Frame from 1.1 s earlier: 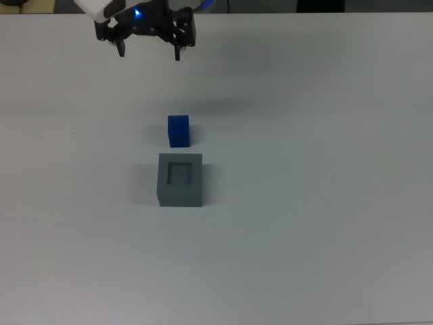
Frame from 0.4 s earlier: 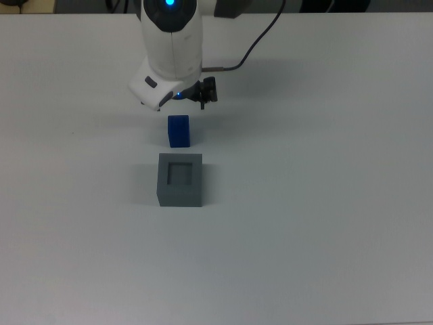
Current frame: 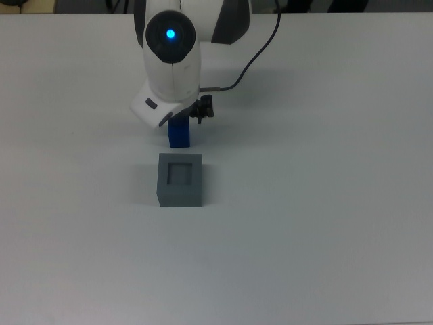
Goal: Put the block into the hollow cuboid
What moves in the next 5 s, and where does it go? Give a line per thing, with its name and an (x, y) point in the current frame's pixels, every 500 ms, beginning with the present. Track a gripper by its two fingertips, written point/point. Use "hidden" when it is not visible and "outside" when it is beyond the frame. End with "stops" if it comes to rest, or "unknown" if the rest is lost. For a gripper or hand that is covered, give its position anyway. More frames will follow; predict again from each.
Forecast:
blue block: (179, 131) (179, 131) (175, 116) (174, 133) (175, 167) (176, 168) (177, 166) stops
gripper: (161, 121)/(199, 120) (168, 126)/(194, 124) (164, 109)/(187, 108) (163, 124)/(187, 124) (165, 157)/(189, 158) (166, 159)/(189, 160) (166, 157)/(189, 158) (166, 149)/(190, 150) (149, 126)/(195, 128) (130, 43)/(182, 47) (137, 50)/(187, 54)

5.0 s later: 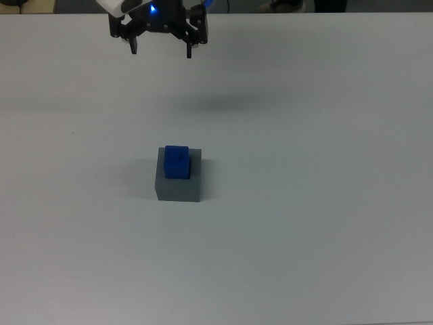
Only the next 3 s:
gripper: (137, 50)/(187, 54) (136, 46)/(186, 50) (132, 51)/(182, 55) (129, 50)/(179, 54) stops

